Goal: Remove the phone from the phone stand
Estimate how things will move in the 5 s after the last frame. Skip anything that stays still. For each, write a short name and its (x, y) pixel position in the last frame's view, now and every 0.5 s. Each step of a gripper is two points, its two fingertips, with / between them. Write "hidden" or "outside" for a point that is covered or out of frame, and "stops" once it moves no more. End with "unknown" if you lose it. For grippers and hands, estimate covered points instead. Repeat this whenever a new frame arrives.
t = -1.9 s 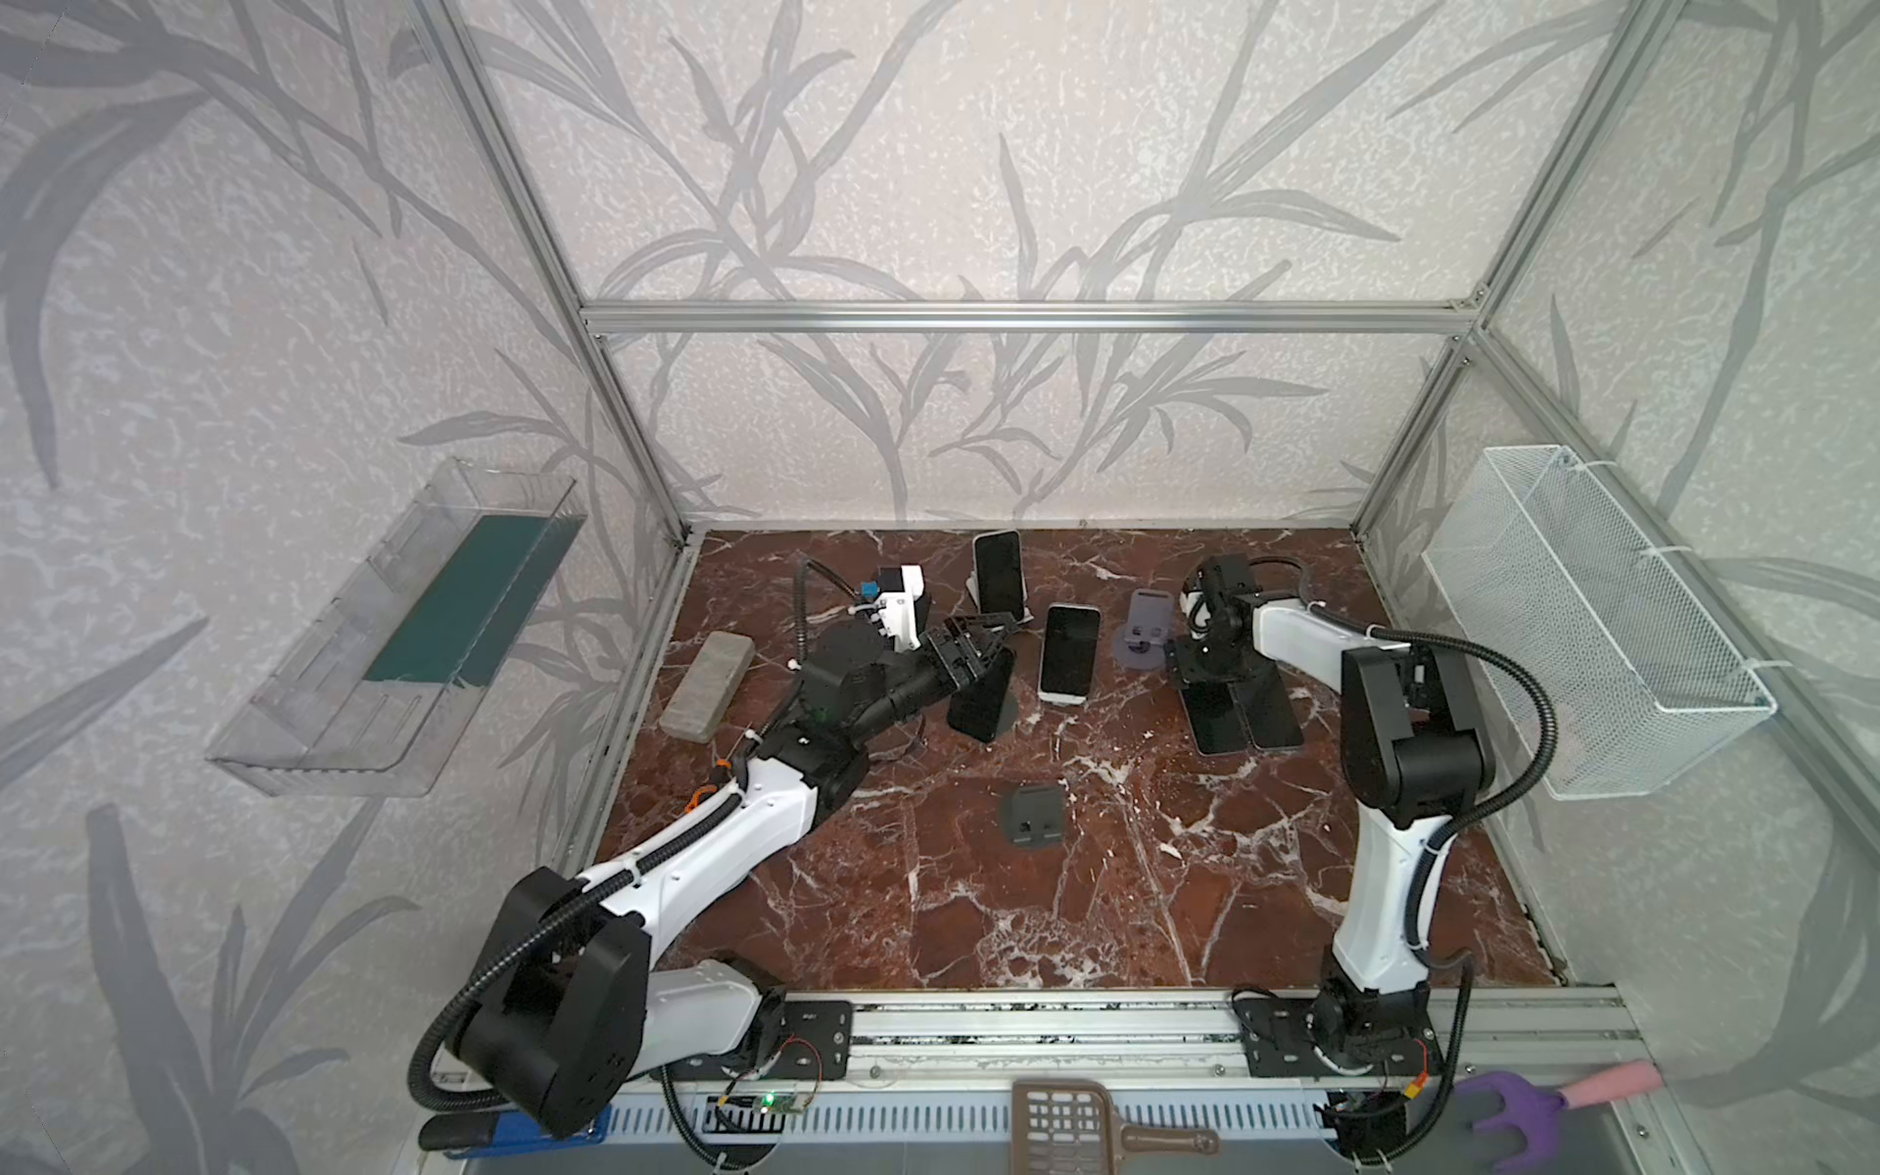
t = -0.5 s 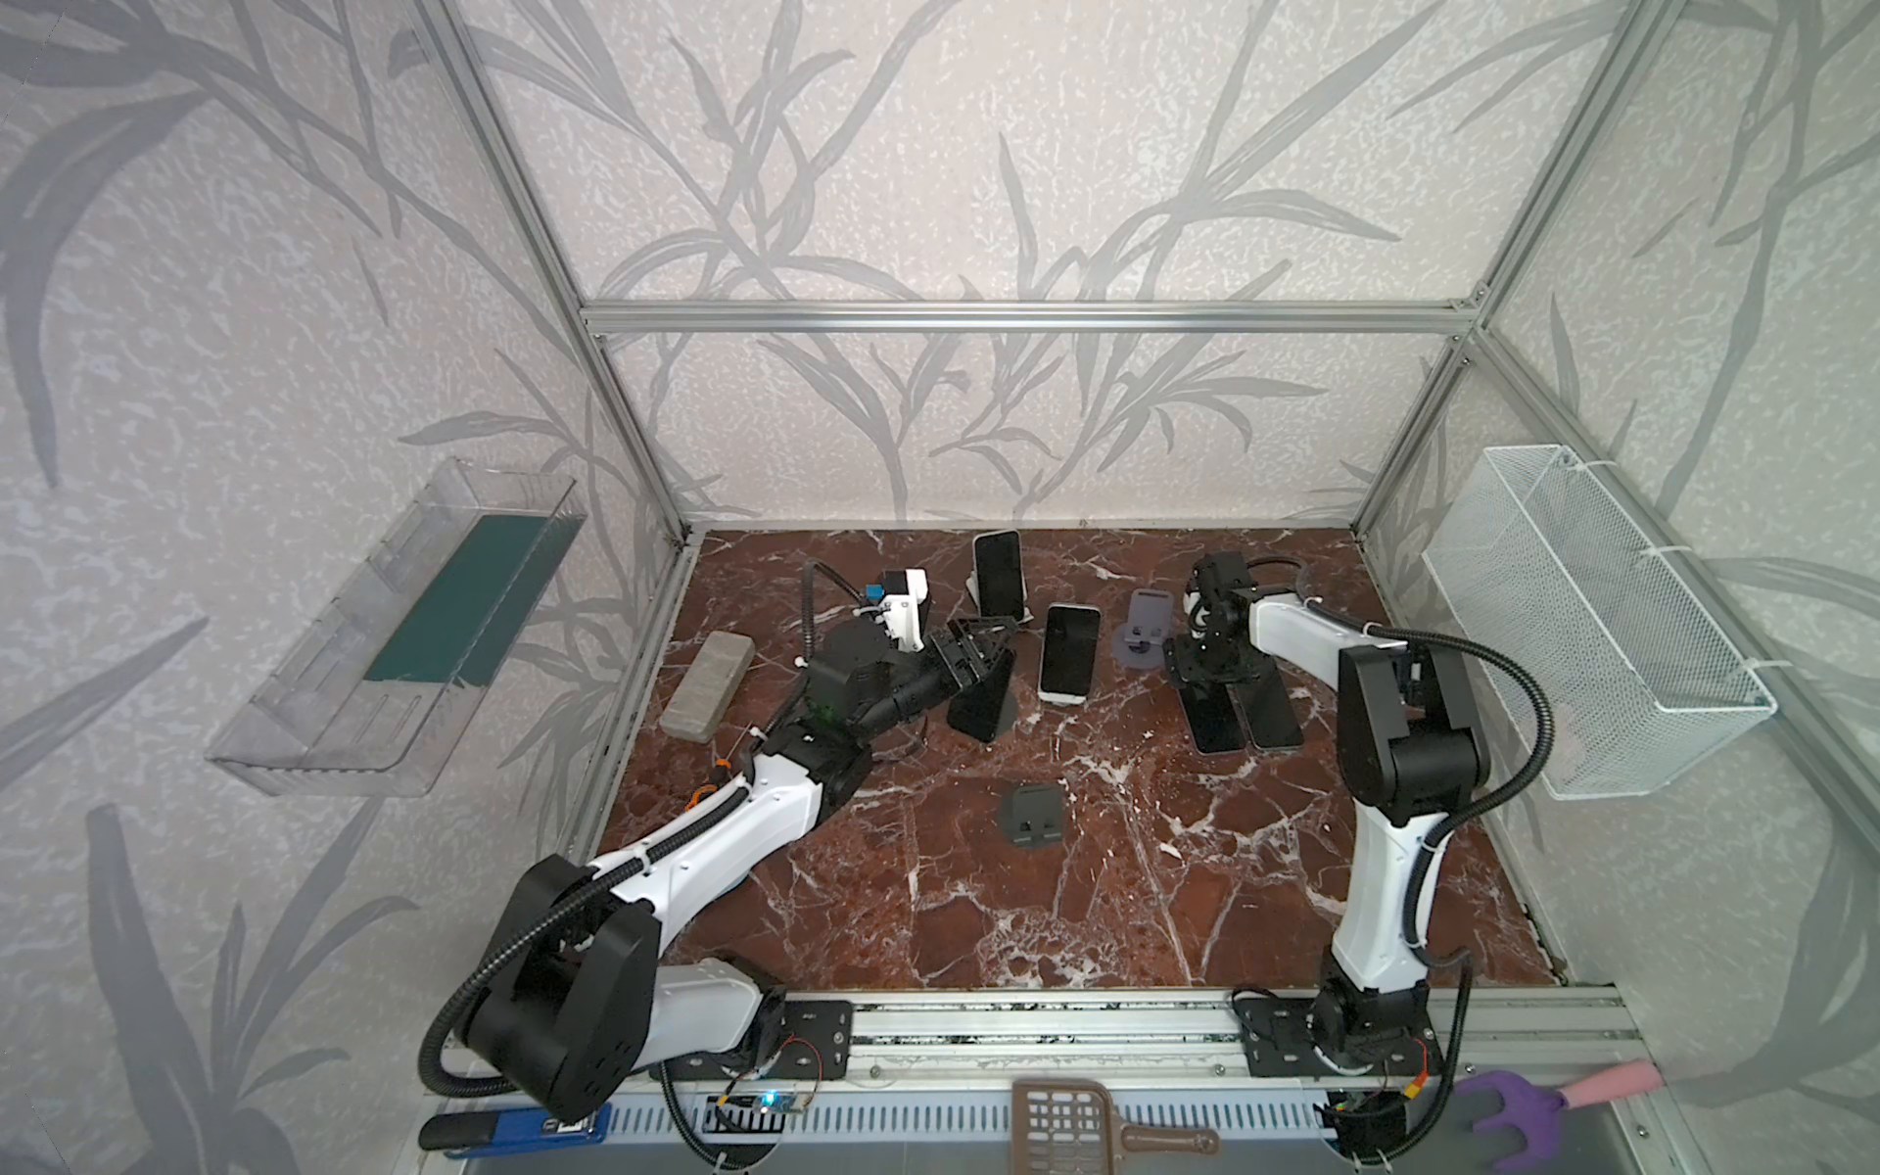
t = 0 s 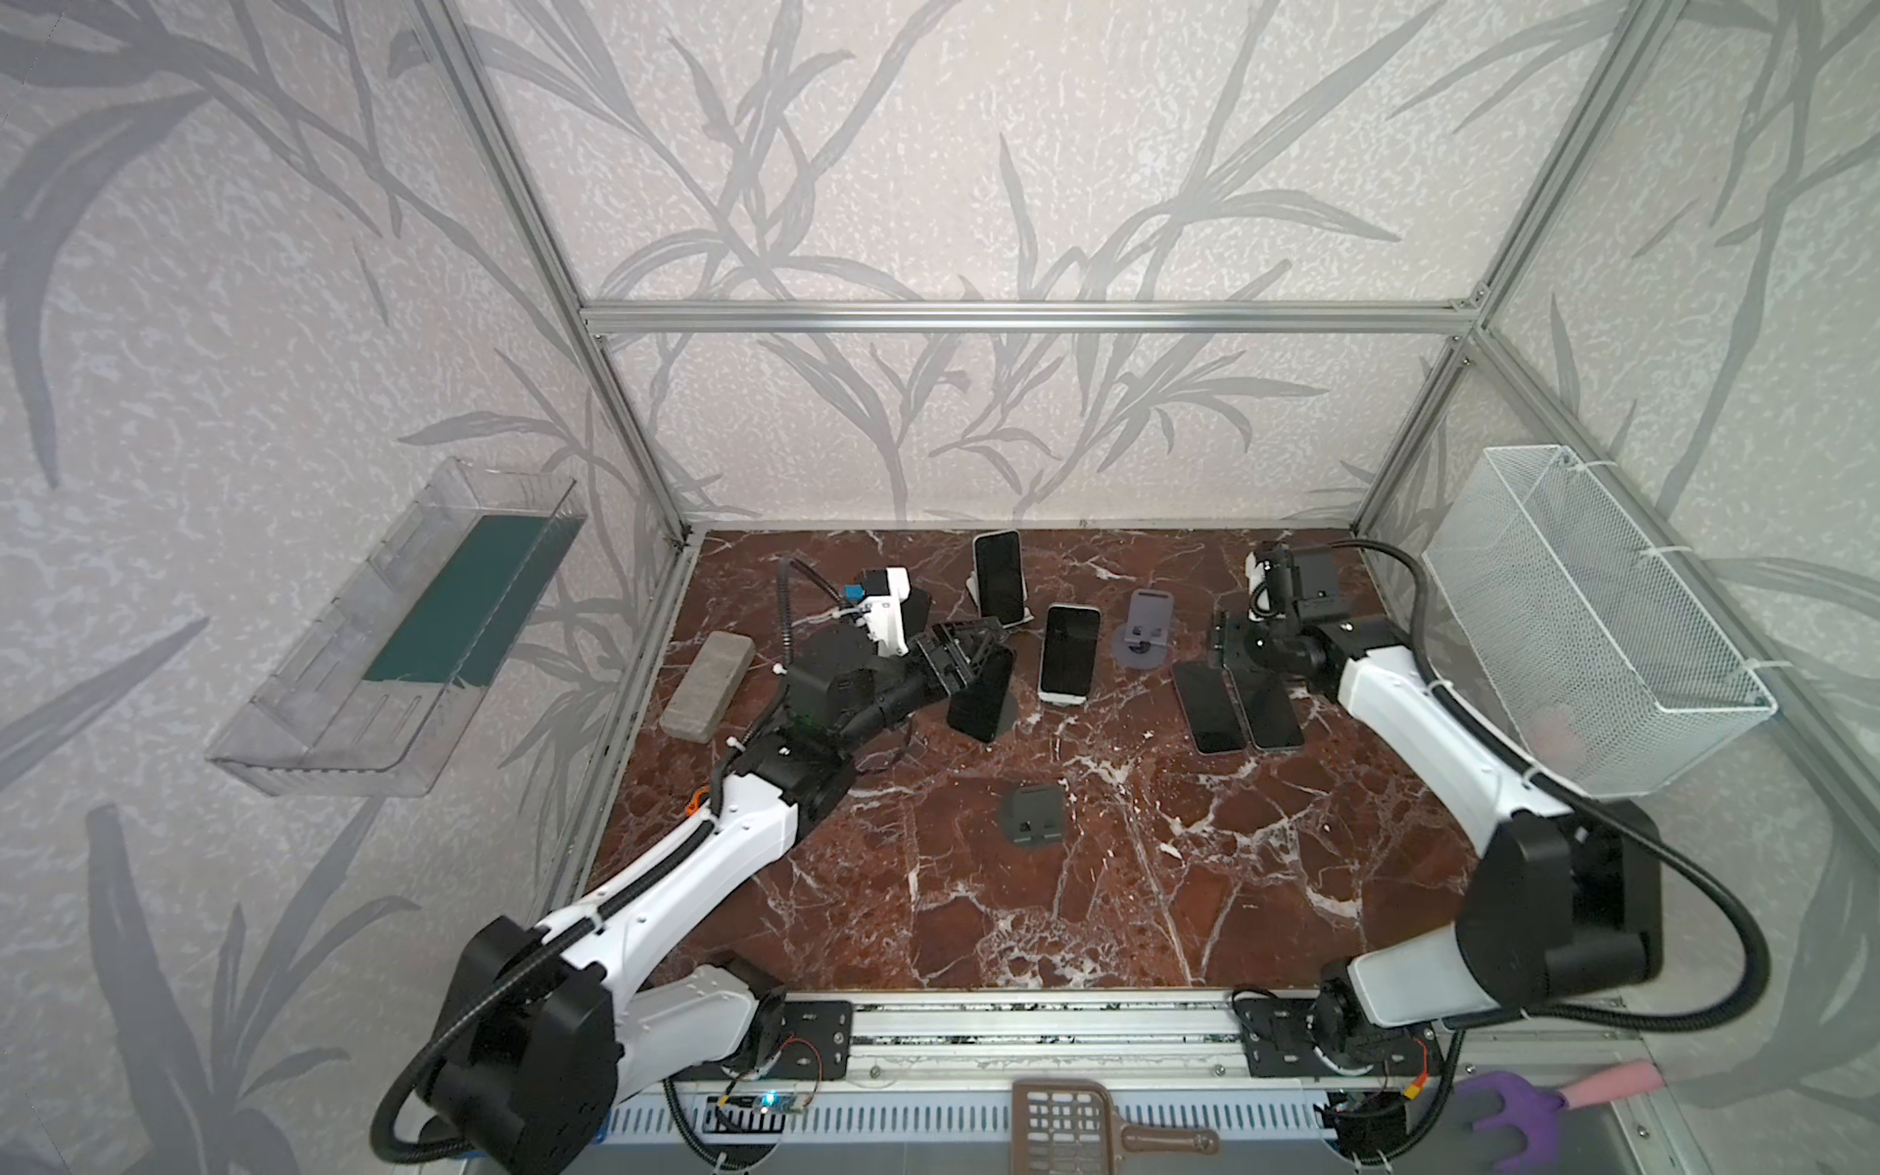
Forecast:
dark grey phone stand: (1031, 814) (1031, 814) (1031, 814) (1031, 814) (1031, 814) (1031, 814) (1031, 814) (1031, 814) hidden (1209, 613) (1201, 599)
robot's left gripper: (971, 636)/(997, 625) (850, 614)/(891, 596) (859, 627)/(897, 608) (865, 623)/(902, 605) (874, 620)/(910, 603) (883, 623)/(918, 607) (895, 624)/(928, 609) (903, 619)/(933, 606) (915, 626)/(945, 612) (933, 635)/(961, 620) (930, 630)/(960, 619)
robot's right gripper: (1202, 632)/(1256, 636) (1068, 768)/(1130, 752) (996, 816)/(1069, 794) (996, 807)/(1047, 790) (996, 793)/(1041, 773) (988, 803)/(1055, 780) (994, 801)/(1045, 795) (1001, 793)/(1045, 782) (1090, 689)/(1137, 681) (1203, 562)/(1246, 566) (1185, 585)/(1220, 589)

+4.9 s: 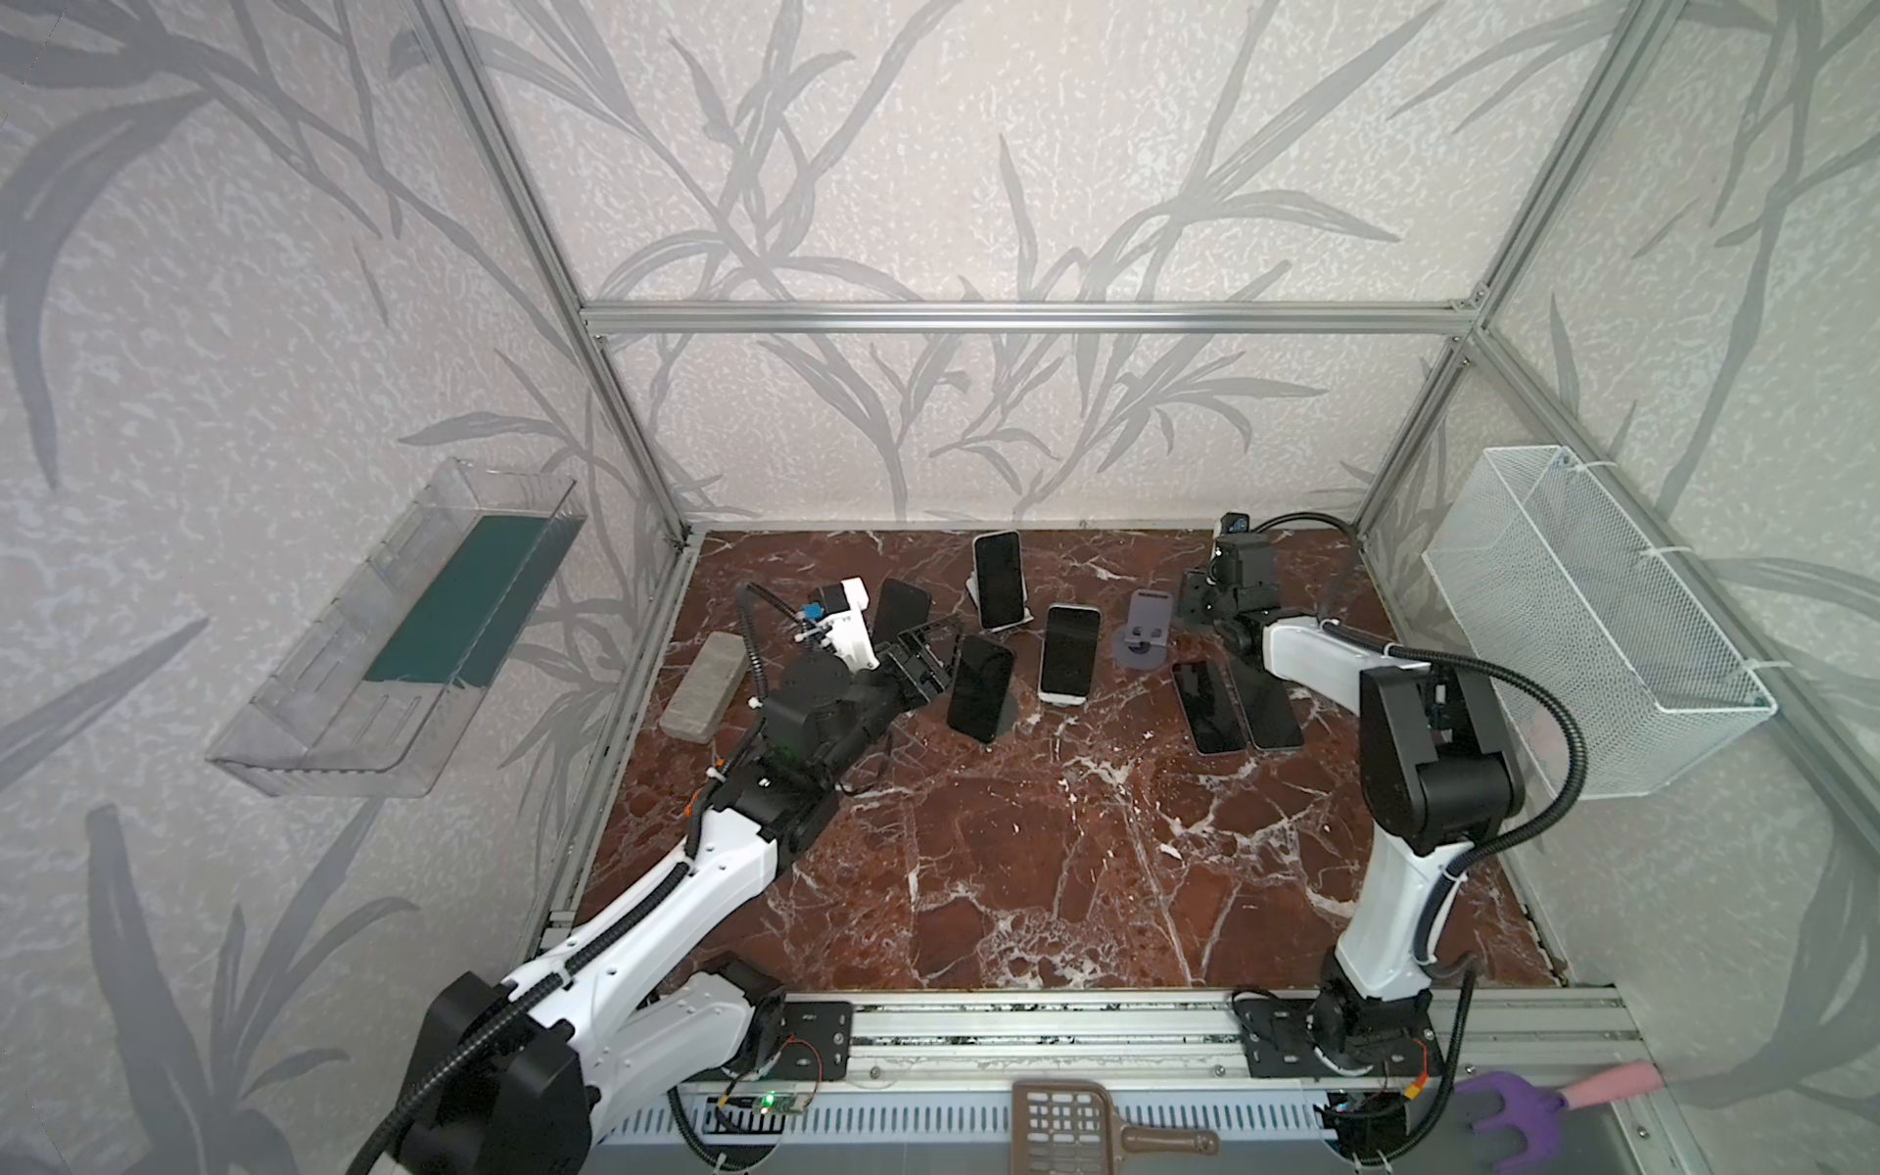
robot's left gripper: (930, 632)/(960, 620) (917, 624)/(950, 611) (902, 614)/(934, 599) (900, 616)/(932, 601) (898, 632)/(932, 613) (925, 632)/(957, 614) (932, 637)/(964, 620) (895, 586)/(925, 565) (876, 594)/(912, 575) (874, 629)/(922, 590) (891, 627)/(933, 592)
robot's right gripper: (1187, 575)/(1223, 580) (1186, 568)/(1222, 572) (1180, 604)/(1226, 604) (1200, 559)/(1257, 564) (1137, 624)/(1206, 622) (1149, 619)/(1214, 617) (1134, 637)/(1164, 633) (1124, 653)/(1153, 653) (1107, 684)/(1146, 683) (1063, 669)/(1122, 665) (1036, 611)/(1106, 609)

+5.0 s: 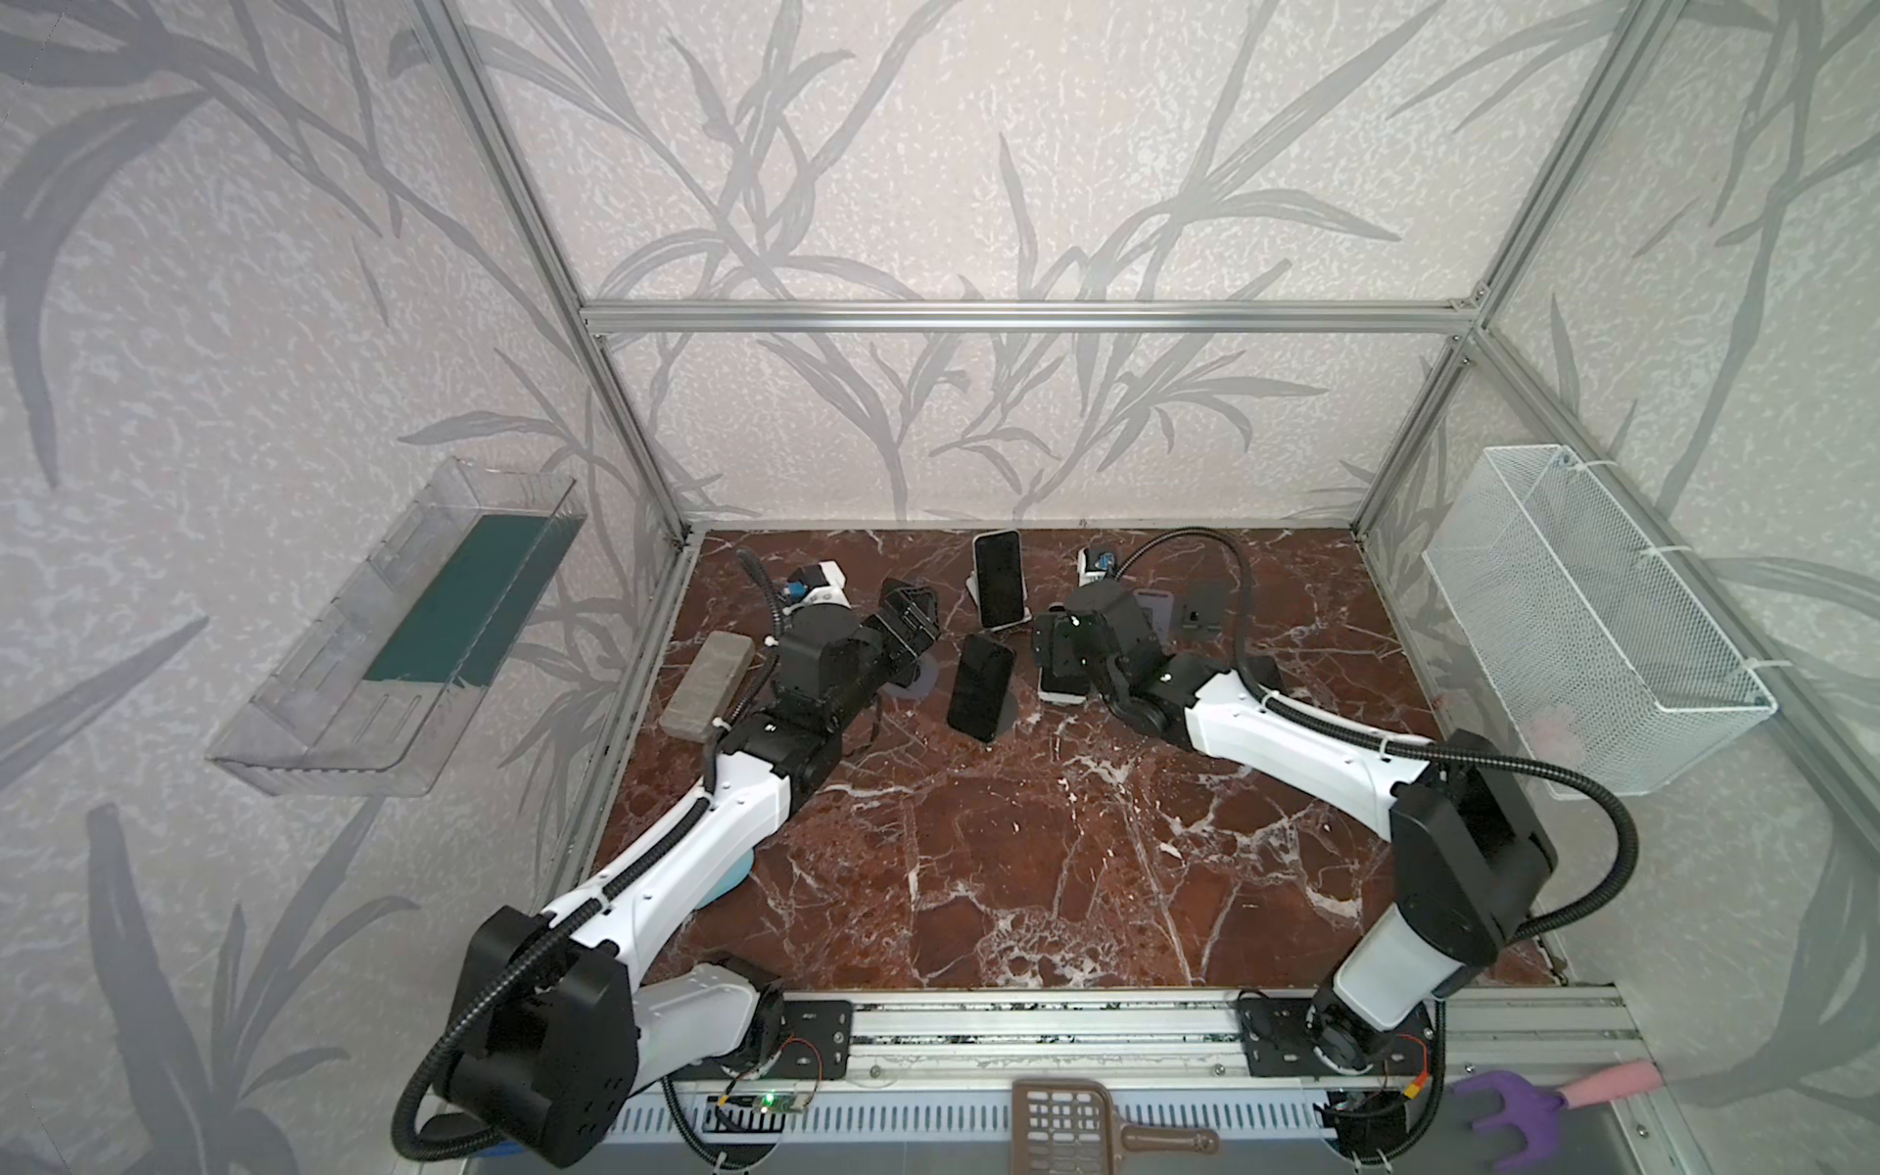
black phone with silver edge: (1069, 649) (1069, 649) (1069, 649) (1069, 649) (1069, 649) (1069, 649) (1072, 646) (1084, 644) (1168, 692) (1189, 718) (1175, 731)
robot's left gripper: (891, 627)/(933, 592) (901, 630)/(940, 595) (909, 629)/(942, 596) (909, 626)/(940, 591) (912, 625)/(940, 590) (912, 626)/(940, 591) (919, 622)/(944, 587) (925, 621)/(950, 588) (939, 625)/(964, 596) stops
robot's right gripper: (1036, 611)/(1106, 609) (1038, 581)/(1108, 580) (1036, 593)/(1105, 594) (1039, 590)/(1103, 597) (1044, 597)/(1102, 606) (1046, 599)/(1095, 606) (1046, 602)/(1095, 605) (1055, 601)/(1106, 602) (1146, 648)/(1198, 651) (1161, 673)/(1210, 673) (1137, 684)/(1184, 680)

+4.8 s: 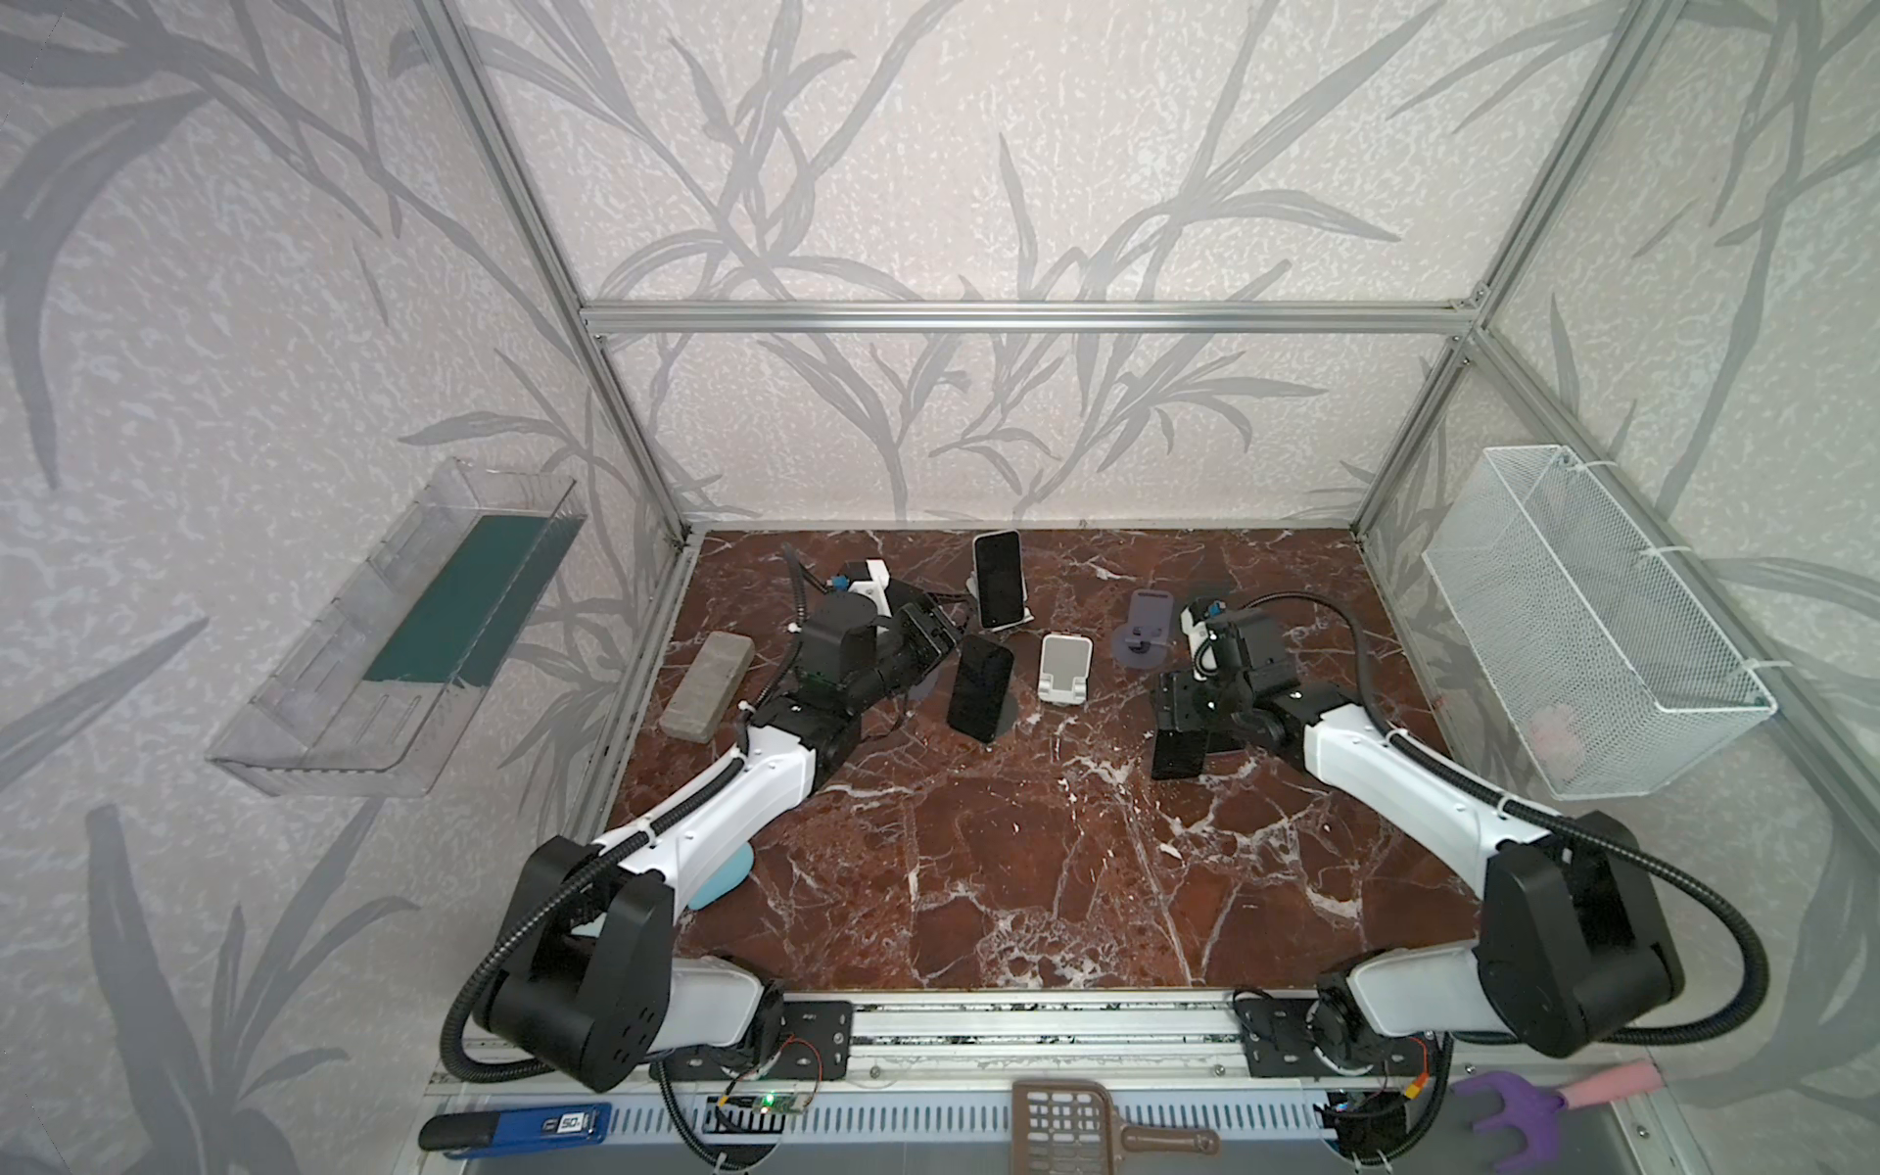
robot's right gripper: (1147, 686)/(1195, 683) (1124, 684)/(1169, 678) (1111, 697)/(1154, 693) (1107, 695)/(1151, 692) (1104, 682)/(1149, 678) (1105, 678)/(1150, 673) (1105, 677)/(1152, 673) (1103, 676)/(1152, 672) (1097, 655)/(1160, 651) (1030, 644)/(1098, 642) (1032, 641)/(1087, 643)

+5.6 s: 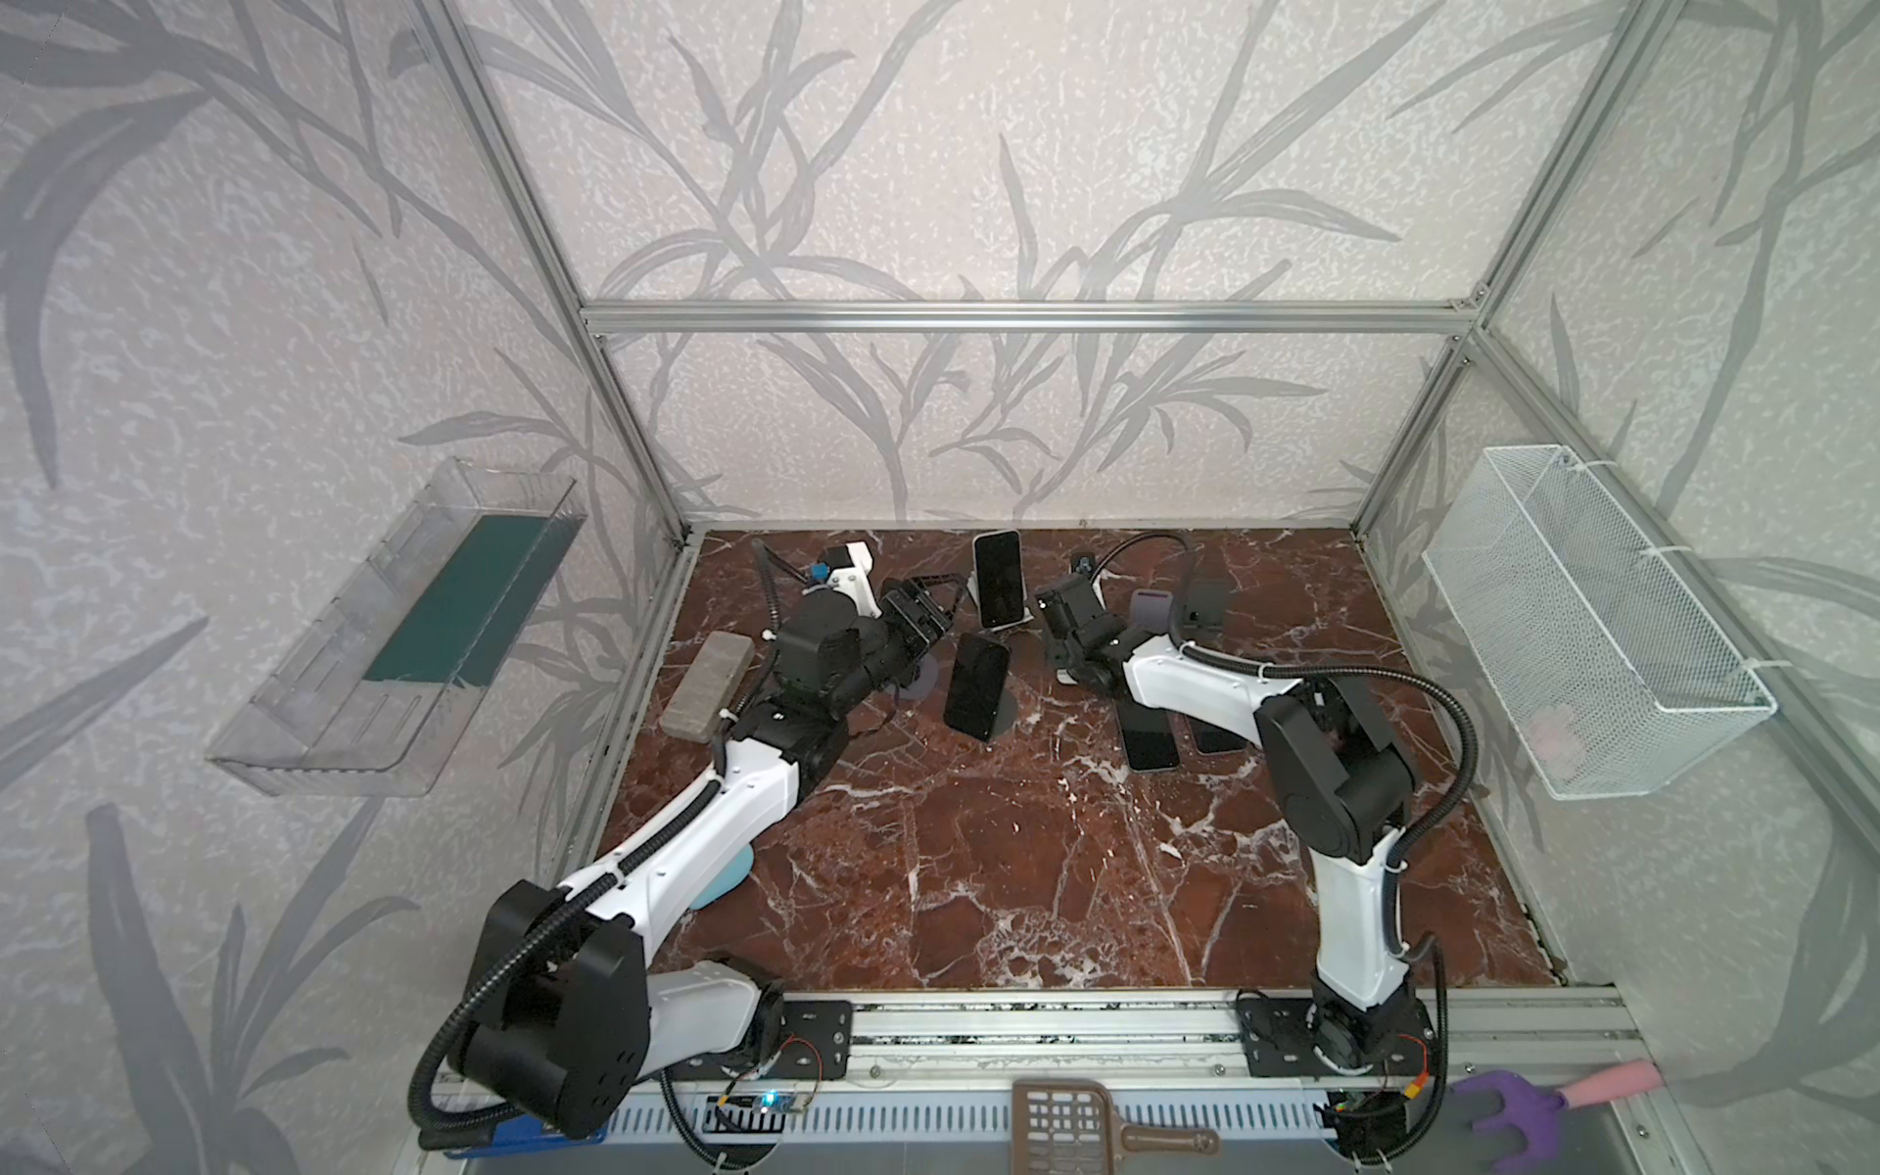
white phone stand: (1075, 655) (1078, 624) stops
robot's left gripper: (941, 605)/(964, 579) (942, 604)/(964, 577) (938, 608)/(967, 582) (924, 609)/(970, 586) (921, 614)/(986, 609) (952, 641)/(1008, 658) (957, 661)/(1010, 680) stops
robot's right gripper: (1056, 621)/(1100, 620) (1050, 589)/(1099, 588) (1057, 587)/(1120, 583) (1105, 646)/(1172, 641) (1139, 669)/(1207, 666) (1161, 682)/(1222, 683) stops

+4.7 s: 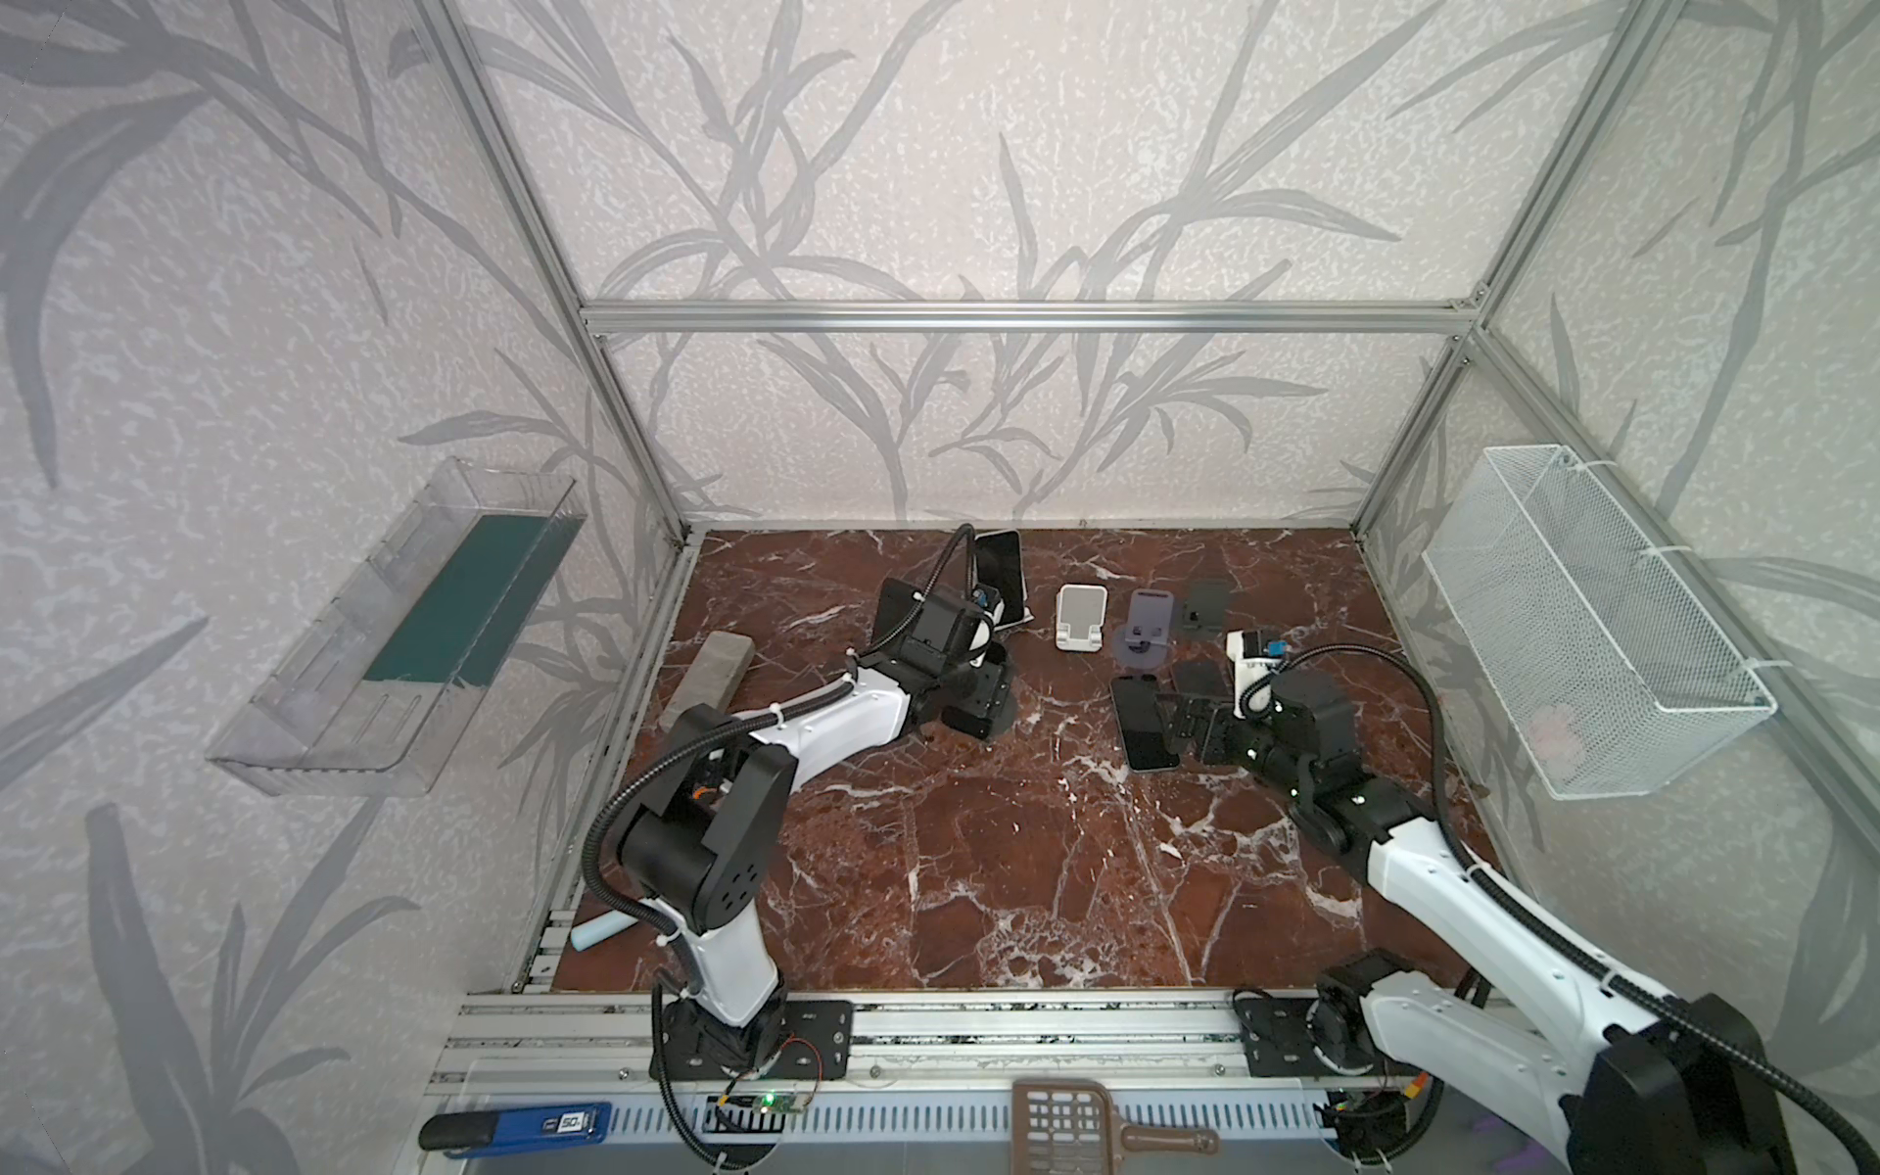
black phone: (972, 687) (969, 690) (979, 667) (1023, 679) (1071, 701) (1070, 712) (1075, 726) stops
robot's left gripper: (964, 661)/(1010, 681) (963, 664)/(1006, 683) (951, 625)/(1000, 637) (991, 653)/(1046, 664) (1060, 661)/(1112, 670) (1055, 688)/(1104, 690) (1057, 706)/(1104, 705) stops
robot's right gripper: (1154, 693)/(1211, 694) (1158, 689)/(1215, 691) (1166, 698)/(1223, 702) (1192, 699)/(1247, 711) (1207, 719)/(1259, 739) (1199, 718)/(1250, 737) (1200, 715)/(1250, 734) stops

